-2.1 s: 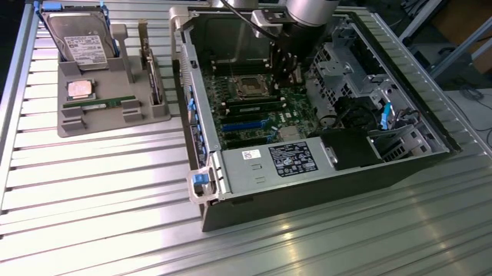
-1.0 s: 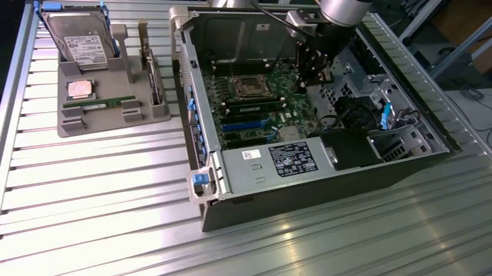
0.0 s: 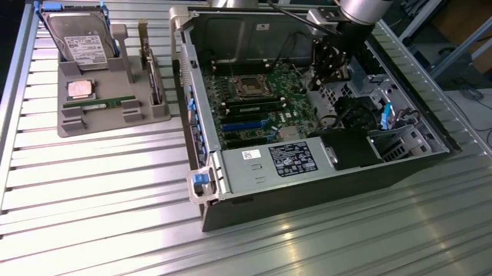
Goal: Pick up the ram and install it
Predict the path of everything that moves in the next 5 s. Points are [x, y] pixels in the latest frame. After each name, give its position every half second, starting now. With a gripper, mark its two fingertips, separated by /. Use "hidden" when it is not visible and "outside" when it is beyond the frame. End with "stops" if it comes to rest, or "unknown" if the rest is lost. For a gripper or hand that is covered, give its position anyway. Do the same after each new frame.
black robot gripper: [311, 90]/[310, 88] [316, 86]/[314, 84] [319, 81]/[317, 79] [321, 75]/[320, 73] [322, 74]/[320, 72] [318, 74]/[316, 72] [310, 74]/[308, 72] stops

